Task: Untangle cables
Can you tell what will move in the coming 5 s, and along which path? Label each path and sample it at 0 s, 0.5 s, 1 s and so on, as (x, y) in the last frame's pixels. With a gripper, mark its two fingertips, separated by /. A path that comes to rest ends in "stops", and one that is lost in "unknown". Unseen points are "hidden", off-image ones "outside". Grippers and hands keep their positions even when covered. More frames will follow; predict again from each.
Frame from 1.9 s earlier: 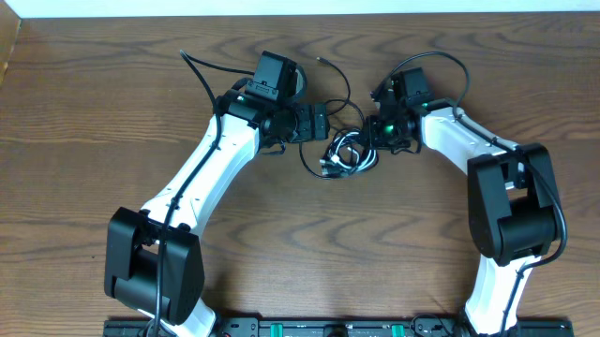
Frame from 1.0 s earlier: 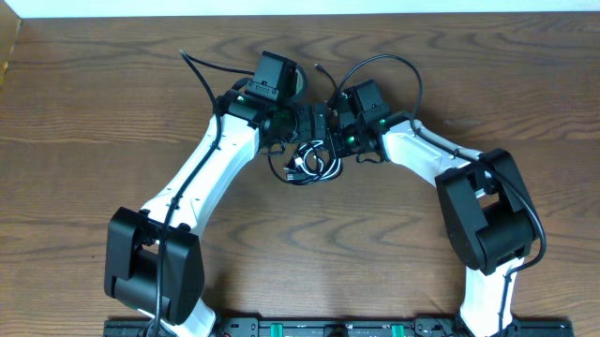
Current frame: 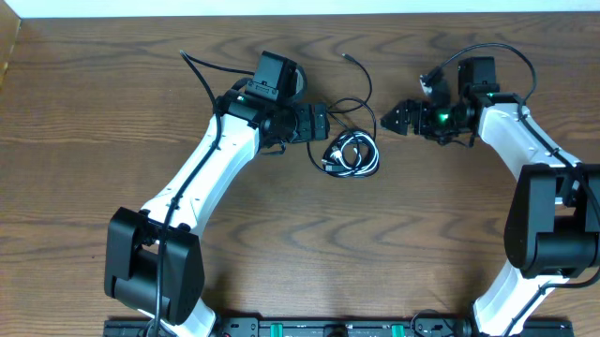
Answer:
robot's left gripper: (287, 132)/(329, 127) (287, 132)/(329, 127) (287, 132)/(329, 127) (287, 132)/(329, 127) (287, 132)/(329, 127) (287, 131)/(329, 127) (310, 112)/(332, 111) (334, 116)/(336, 116) (275, 122)/(303, 113) (279, 143)/(309, 142) (339, 167)/(355, 176)
robot's right gripper: (384, 122)/(414, 129) (400, 124)/(436, 130) (400, 124)/(436, 130) (400, 124)/(436, 130) (400, 124)/(436, 130) (400, 124)/(436, 130) (394, 118)/(428, 124) (374, 121)/(407, 126) (318, 113)/(343, 105) (351, 113)/(383, 116) (417, 125)/(449, 141)

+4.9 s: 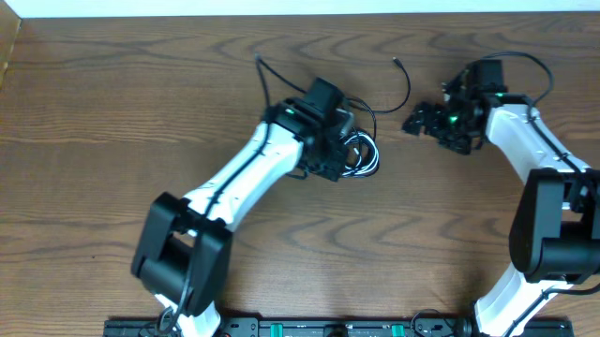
black cable: (355, 137) (355, 137) (355, 137) (355, 137) (355, 137) (355, 137) (355, 137) (339, 133) (325, 135) (314, 141) (311, 142)
white cable: (354, 154) (354, 154) hidden hidden (351, 155) (351, 155) (351, 155) (338, 158) (333, 159) stops
robot's left gripper: (325, 165)/(343, 173) (361, 150)/(362, 151) (369, 154)/(383, 160) (369, 154)/(387, 161) (347, 72)/(382, 78) (322, 95)/(351, 97) (346, 113)/(348, 113) (333, 73)/(335, 73) (285, 111)/(292, 112) (304, 129)/(330, 132) (347, 162)/(370, 168)
robot's right gripper: (405, 126)/(438, 141) (422, 125)/(454, 142) (420, 126)/(452, 142) (419, 126)/(452, 142) (413, 127)/(447, 142) (413, 127)/(447, 142) (404, 128)/(439, 142) (381, 125)/(411, 138) (385, 126)/(417, 139) (393, 129)/(429, 141) (399, 129)/(435, 141)

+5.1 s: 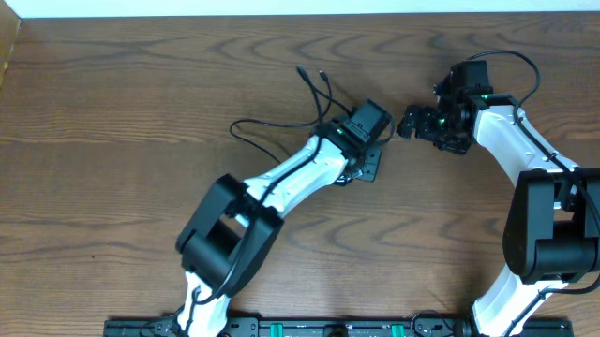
black cable: (311, 142) (311, 142) (315, 133) (315, 133) (325, 130) (328, 128) (314, 129) (328, 95) (328, 145) (340, 143) (335, 148)
white cable: (333, 159) hidden hidden hidden hidden hidden (242, 120) (229, 103) (269, 118) (292, 115) (292, 119)
robot's left gripper: (349, 163)/(371, 169) (352, 163)/(358, 165) (361, 140)/(363, 141) (348, 147)/(350, 148) (359, 139)/(361, 140) (316, 116)/(318, 117) (202, 114)/(204, 114) (204, 100)/(205, 99) (255, 104)/(257, 105) (274, 103)/(275, 104) (275, 102)/(276, 103)
robot's right gripper: (399, 129)/(435, 141) (396, 129)/(432, 142) (385, 129)/(410, 139) (382, 121)/(405, 137) (375, 136)/(376, 136) (452, 143)/(452, 143) (469, 150)/(469, 150) (503, 68)/(503, 69) (422, 97)/(456, 99) (349, 129)/(369, 121) (340, 163)/(354, 149)

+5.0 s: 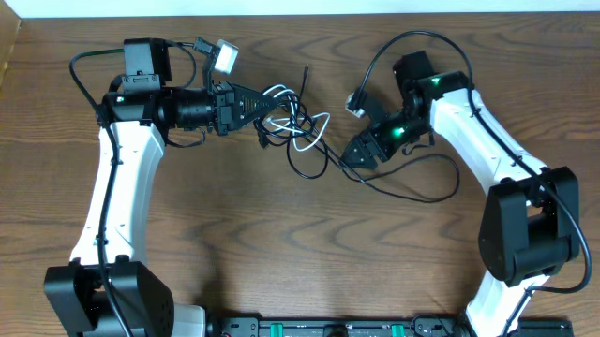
black cable: (335, 148) (328, 163) (327, 150) (327, 136) (331, 139) (337, 144) (342, 148) stops
white cable: (292, 119) (284, 124) (281, 121) (266, 120) (250, 133) (253, 136) (268, 141) (271, 144) (273, 144) (276, 145) (285, 146)
robot's left gripper: (275, 102)/(276, 103) (275, 102)/(276, 103) (260, 104)/(261, 104) (244, 116)/(246, 116) (230, 122)/(231, 122) (231, 119)/(232, 119) (255, 115)/(260, 114) (245, 119)/(260, 117) (265, 140)/(274, 139) (270, 154)/(271, 155) (272, 147)/(274, 148)
robot's right gripper: (340, 163)/(354, 149) (306, 167)/(311, 158) (339, 127)/(339, 127) (378, 93)/(378, 93) (447, 78)/(447, 78) (437, 105)/(437, 105) (409, 123)/(443, 127) (373, 128)/(407, 127) (353, 143)/(393, 132) (381, 135)/(424, 130) (344, 112)/(347, 111)

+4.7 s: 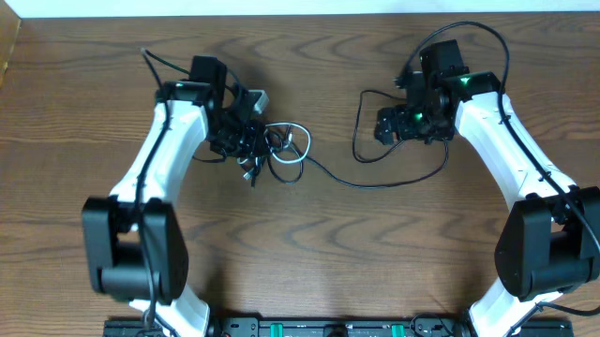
black cable: (336, 153) (343, 152) (350, 151) (355, 149) (378, 148) (421, 142) (434, 142) (422, 148) (417, 150) (417, 150) (398, 154)
white cable: (277, 146) (291, 146) (303, 145) (307, 143) (321, 142) (366, 138) (379, 137) (361, 141) (358, 143) (367, 142) (355, 143)
robot's left gripper: (265, 150)/(266, 150) (283, 149)/(284, 149) (292, 148)/(293, 149) (296, 147)/(297, 148) (299, 146)/(300, 147) (293, 146)/(293, 146) (248, 138)/(249, 138) (246, 137)/(247, 137) (260, 135)/(274, 135) (339, 137)/(373, 146) (313, 162)/(314, 163)
robot's right gripper: (371, 134)/(407, 130) (325, 109)/(332, 106) (310, 130)/(324, 128) (327, 134)/(342, 132) (341, 132)/(359, 129) (396, 130)/(415, 129) (411, 131)/(428, 132) (365, 139)/(371, 138) (395, 138)/(429, 138) (419, 134)/(461, 138) (395, 133)/(437, 135)

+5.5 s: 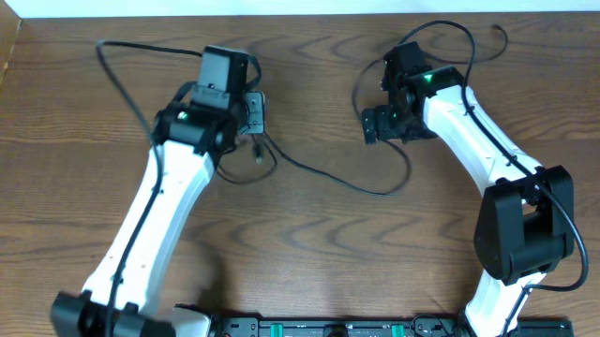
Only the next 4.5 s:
black cable: (333, 140) (366, 164) (366, 164) (366, 164) (363, 164) (355, 139) (342, 150) (337, 157) stops
white cable: hidden (309, 146) (316, 149) (316, 149) (313, 151) (296, 120) (272, 132) (279, 154) (284, 150) (286, 148)
robot's left gripper: (244, 105)/(246, 105) (295, 143)/(299, 144) (297, 132)/(321, 138) (305, 135)/(313, 137) (304, 128)/(305, 128) (280, 86)/(282, 87) (245, 81)/(247, 81) (324, 144)/(325, 144) (263, 130)/(292, 132) (251, 153)/(264, 151)
robot's right gripper: (367, 135)/(410, 133) (367, 136)/(410, 132) (367, 136)/(410, 132) (356, 135)/(397, 133) (316, 148)/(351, 139) (319, 152)/(337, 146) (347, 145)/(358, 142) (369, 139)/(383, 137) stops

